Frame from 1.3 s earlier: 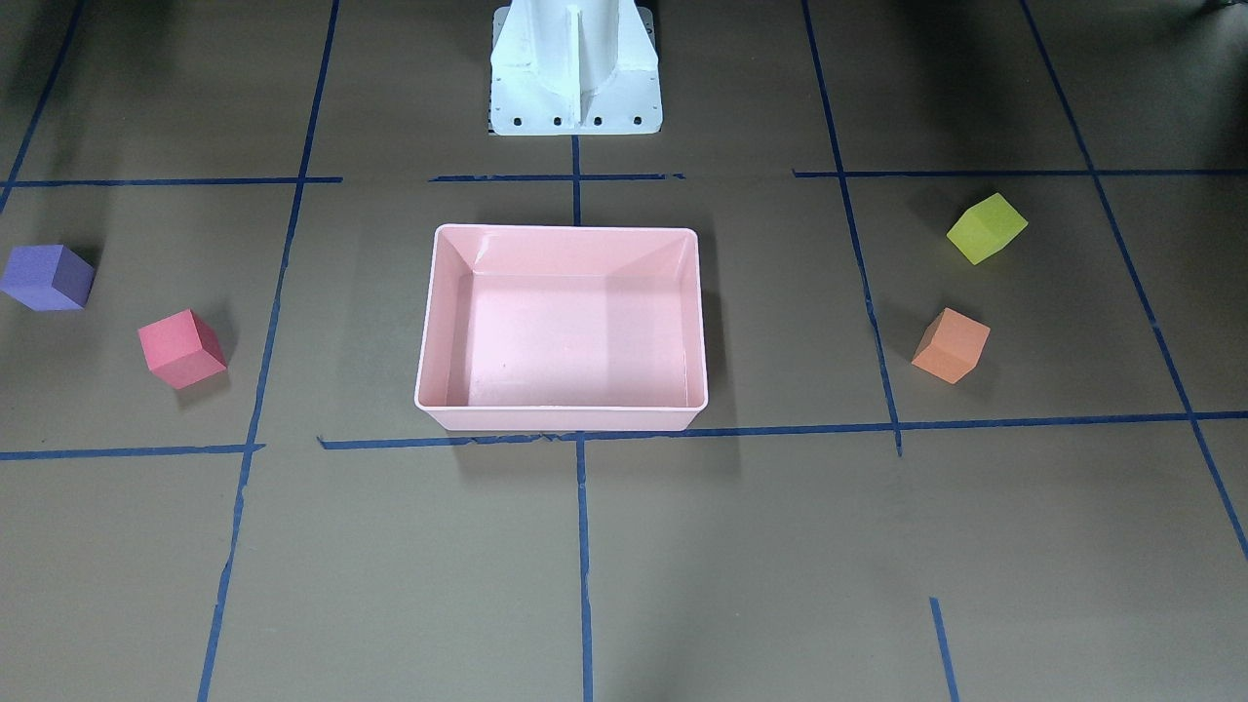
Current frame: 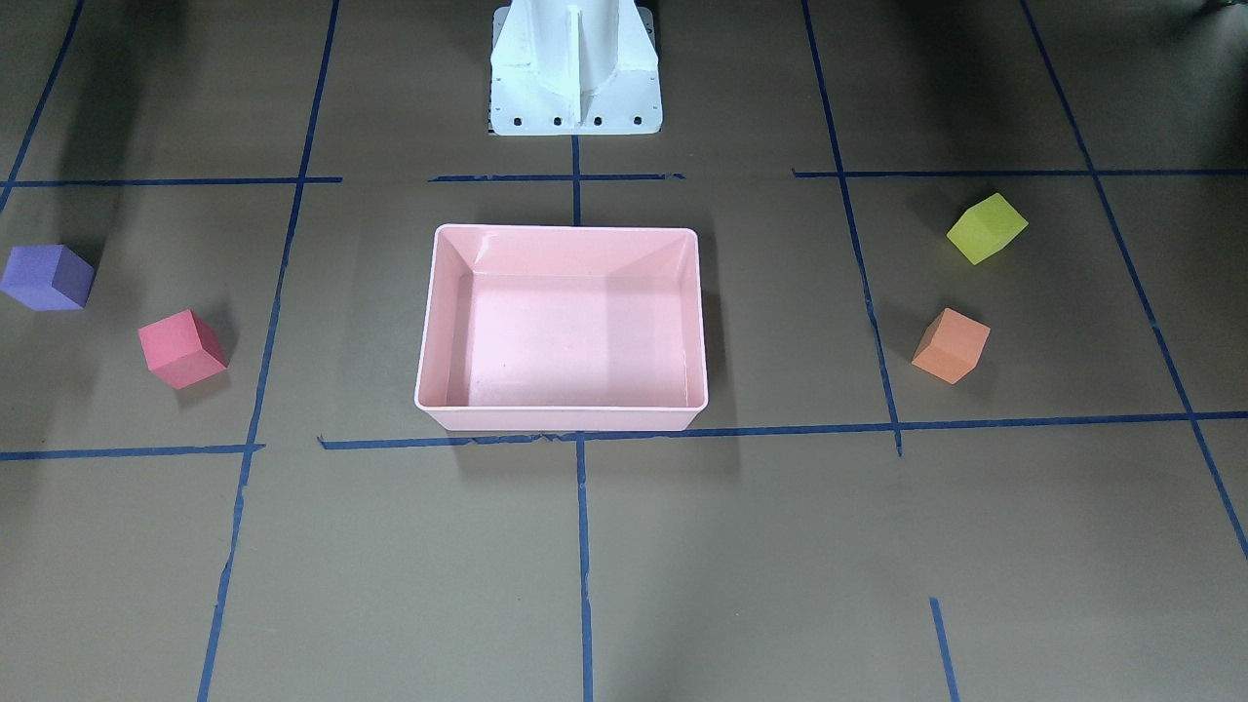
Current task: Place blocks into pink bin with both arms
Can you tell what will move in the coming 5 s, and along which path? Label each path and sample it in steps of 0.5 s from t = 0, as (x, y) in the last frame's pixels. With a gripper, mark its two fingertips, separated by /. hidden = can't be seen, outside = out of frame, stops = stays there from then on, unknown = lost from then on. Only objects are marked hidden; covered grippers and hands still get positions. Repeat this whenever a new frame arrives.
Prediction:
purple block: (47, 277) (46, 278) (45, 278) (45, 279) (61, 277) (81, 275) (220, 280) (353, 289) (476, 300) stops
robot's left gripper: outside outside outside outside outside outside outside outside outside outside outside/(1233, 238)
robot's right gripper: outside (26, 258)/outside (49, 264)/outside (70, 268)/outside (79, 274)/(26, 281) (133, 266)/(84, 277) (312, 274)/(261, 279) (505, 271)/(447, 268) (516, 281)/(438, 277) (425, 314)/(340, 320) (255, 333)/(163, 353)

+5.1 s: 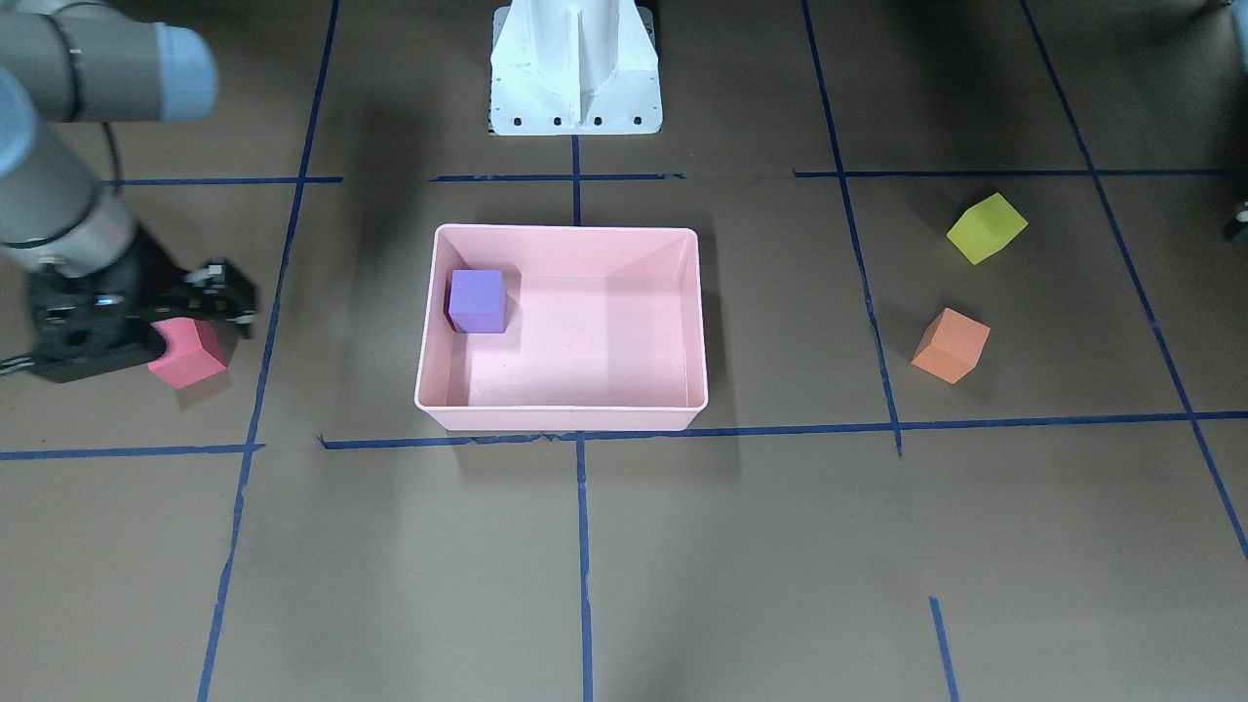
orange block: (950, 345) (950, 345) (950, 345) (950, 345) (949, 345) (940, 346) (845, 321) (750, 295) (660, 272) (650, 284) (640, 295)
robot's left gripper: outside/(1196, 248) (1099, 319)/(1033, 275) (1039, 353)/(973, 316) (1003, 358)/(940, 324) (985, 353)/(925, 322) (955, 353)/(918, 332) (914, 358)/(877, 338) (816, 322)/(771, 307) (682, 267)/(629, 257) (676, 253)/(601, 241) (676, 252)/(602, 240)
robot's right gripper: (209, 333)/(115, 356) (13, 294)/outside outside outside outside outside outside outside outside (104, 303)/(22, 339) (200, 334)/(124, 362)

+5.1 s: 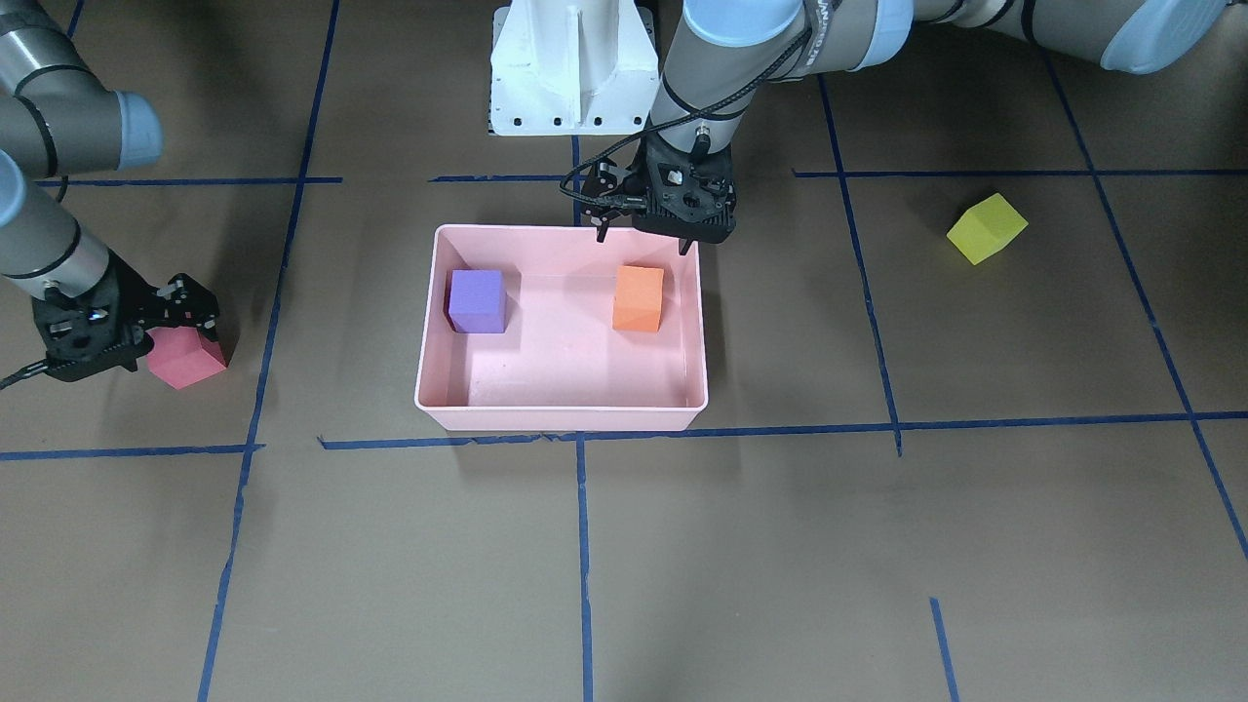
red block: (181, 349) (197, 352) (212, 355) (262, 345) (376, 313) (489, 281) (528, 326) (532, 374) stops
robot's left gripper: (676, 252)/(602, 240) (677, 253)/(603, 241) (717, 264)/(645, 244) (831, 289)/(762, 254) (976, 277)/(910, 236) (1044, 247)/(981, 206) (1069, 231)/(1007, 192) (1069, 249)/(1010, 211) (1045, 251)/(992, 211) (1022, 246)/(973, 205) (1009, 243)/(963, 202)
robot's right gripper: (212, 337)/(137, 364) (218, 343)/(151, 366) (239, 350)/(189, 368) (304, 342)/(252, 357) (410, 312)/(355, 318) (531, 279)/(477, 276) (577, 277)/(500, 266) (548, 261)/(469, 258) (539, 260)/(460, 258) (527, 265)/(449, 262) (519, 269)/(442, 265)

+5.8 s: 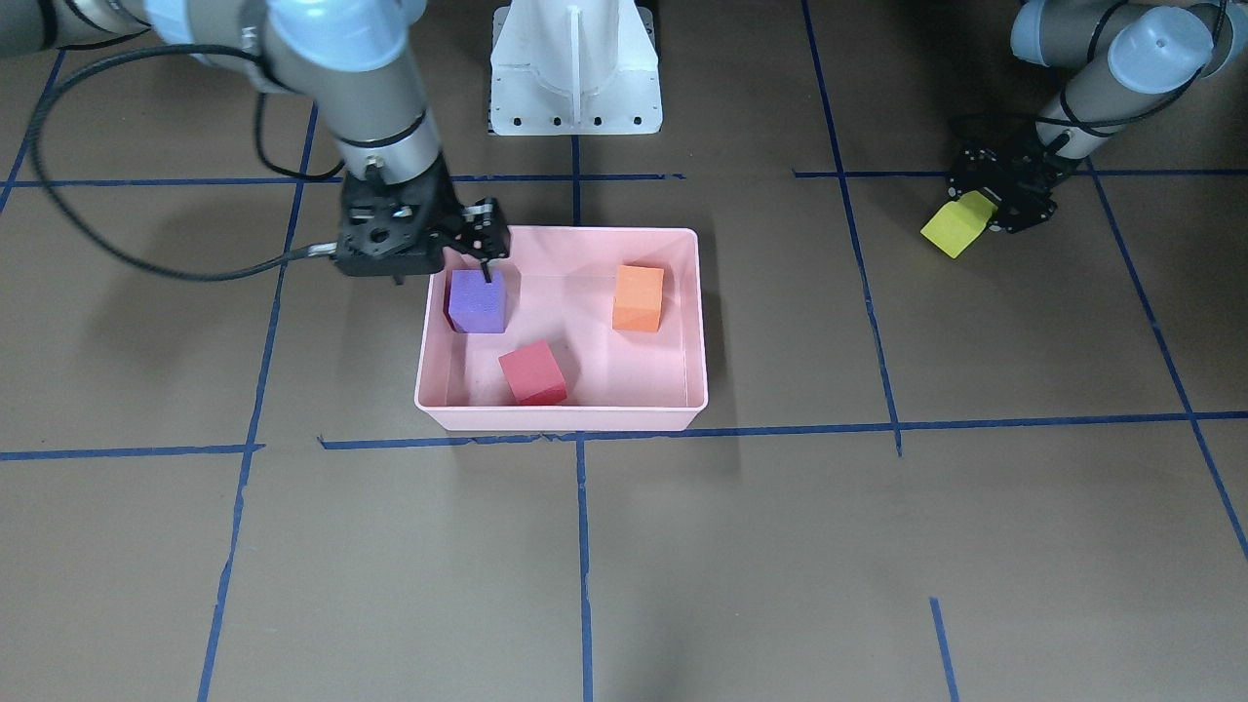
yellow block: (959, 222) (931, 222) (803, 216) (696, 250) (593, 283) (594, 287) stops
robot's left gripper: (969, 232)/(942, 209) (907, 226)/(868, 204) (747, 212)/(698, 199) (609, 231)/(549, 223) (648, 236)/(569, 225) (847, 290)/(769, 268) (1147, 310)/(1062, 282) outside/(1223, 212) outside/(1235, 186) outside outside
robot's right gripper: (477, 283)/(394, 287) (344, 310)/(255, 327) (155, 314)/(60, 347) outside outside outside outside outside stops

